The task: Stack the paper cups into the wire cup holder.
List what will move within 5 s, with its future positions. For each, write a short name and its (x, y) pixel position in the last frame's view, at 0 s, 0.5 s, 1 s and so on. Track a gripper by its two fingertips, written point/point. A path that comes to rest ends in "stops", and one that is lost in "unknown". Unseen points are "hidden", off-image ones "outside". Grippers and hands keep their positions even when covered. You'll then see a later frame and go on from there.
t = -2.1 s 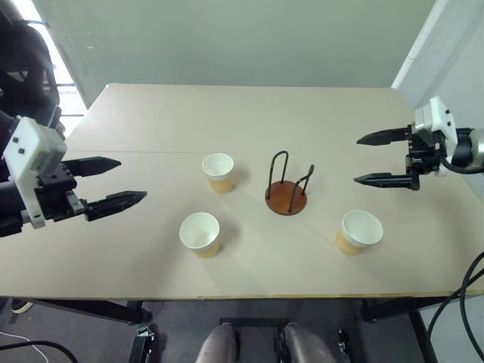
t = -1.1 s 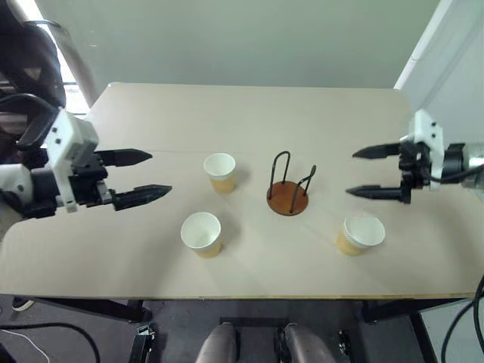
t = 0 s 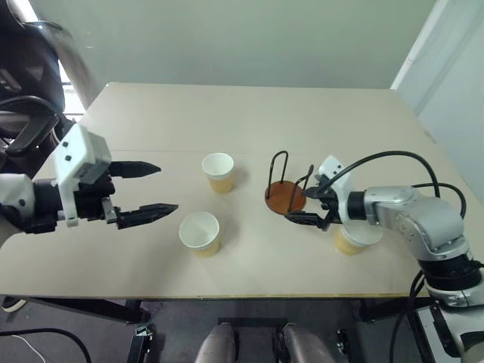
wire cup holder with wooden base: (287, 187) (287, 187) (287, 190) (271, 231) (268, 238) stops
left gripper: (162, 169)/(179, 206) (157, 175)/(175, 212) (157, 175)/(175, 213) (160, 172)/(178, 210) (161, 171)/(179, 209) (162, 170)/(180, 208) (163, 169)/(181, 207) (180, 177)/(191, 219) (198, 185)/(202, 232) (193, 188)/(199, 234) (189, 185)/(197, 231)
right gripper: (302, 192)/(284, 216) (290, 182)/(276, 198) (285, 190)/(283, 194) (277, 232)/(275, 237) (280, 235)/(283, 250) (284, 229)/(293, 257) (289, 224)/(302, 264) (316, 218)/(331, 260) (349, 220)/(363, 264) (348, 232)/(356, 268) (353, 234)/(349, 246)

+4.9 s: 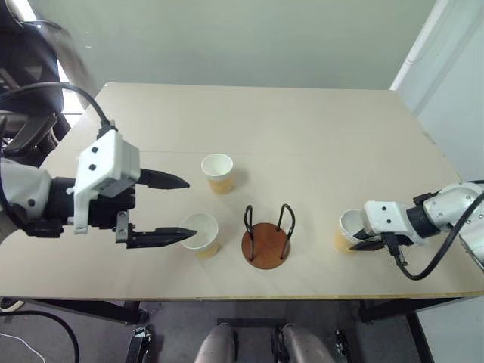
yellow and white paper cup: (356, 231) (352, 219) (300, 172) (274, 188) (269, 203) (272, 203) (273, 203) (264, 231) (267, 233) (269, 234) (272, 233)
yellow and white paper cup: (200, 234) (200, 234) (200, 234) (200, 234) (200, 234) (200, 234) (200, 234) (200, 234) (200, 234) (205, 216) (213, 184)
left gripper: (190, 185)/(197, 231) (186, 183)/(194, 228) (182, 192)/(192, 237) (179, 196)/(190, 240) (178, 196)/(190, 242) (181, 187)/(194, 236) (174, 178)/(187, 231) (174, 180)/(187, 232) (183, 218)/(186, 264) (193, 211)/(196, 251) (197, 181)/(208, 213)
right gripper: (353, 236)/(349, 249) (355, 225)/(349, 236) (322, 170)/(308, 194) (294, 184)/(284, 207) (286, 199)/(279, 220) (287, 200)/(281, 220) (288, 203)/(283, 222) (275, 211)/(288, 231) (301, 164)/(316, 204) (324, 149)/(337, 194) (342, 144)/(352, 193)

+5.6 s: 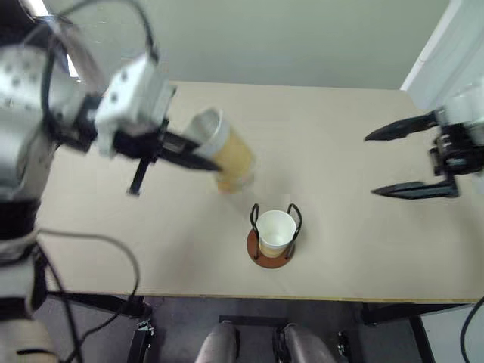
wire cup holder with wooden base: (272, 238) (271, 239) (278, 240) (279, 240) (278, 239) (279, 239) stops
yellow and white paper cup: (275, 233) (274, 235) (282, 235) (283, 235) (280, 235) (281, 234) (285, 234) stops
yellow and white paper cup: (222, 147) (266, 178) (273, 194) (280, 202) (282, 228) (283, 228) (287, 228) stops
yellow and white paper cup: (227, 172) (222, 173) (229, 172) (229, 172) (228, 173) (229, 172) (232, 171) (237, 160) (264, 166) (288, 198) (286, 198)
left gripper: (203, 146)/(222, 169) (254, 178)/(262, 201) (263, 195)/(265, 215) (275, 195)/(269, 218) (283, 172)/(253, 206) (244, 150)/(233, 183) (235, 165)/(233, 186) (237, 162)/(240, 171) (259, 168)/(262, 181) (279, 203)/(279, 217) (280, 201)/(278, 215)
right gripper: (364, 139)/(371, 191) (380, 136)/(379, 195) (384, 140)/(379, 200) (384, 146)/(378, 203) (383, 144)/(376, 201) (381, 140)/(374, 195) (378, 141)/(372, 196) (390, 137)/(382, 194) (418, 133)/(407, 192) (441, 142)/(426, 203) (444, 146)/(427, 208)

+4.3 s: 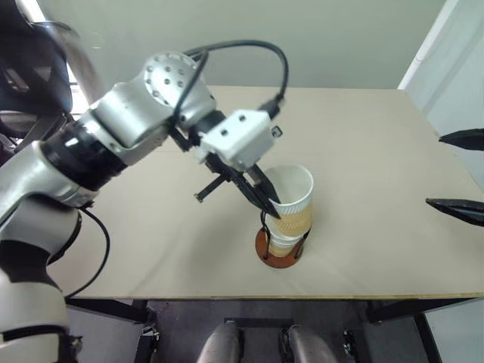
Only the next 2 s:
yellow and white paper cup: (290, 200) (285, 197) (287, 201) (287, 217) (284, 220)
left gripper: (281, 203)/(281, 219) (278, 202)/(276, 214) (284, 199)/(280, 215) (312, 178)/(286, 212) (217, 141)/(224, 169)
right gripper: (439, 140)/(425, 200) (444, 146)/(427, 209) (443, 147)/(425, 207) (435, 148)/(418, 208) (415, 149)/(399, 191)

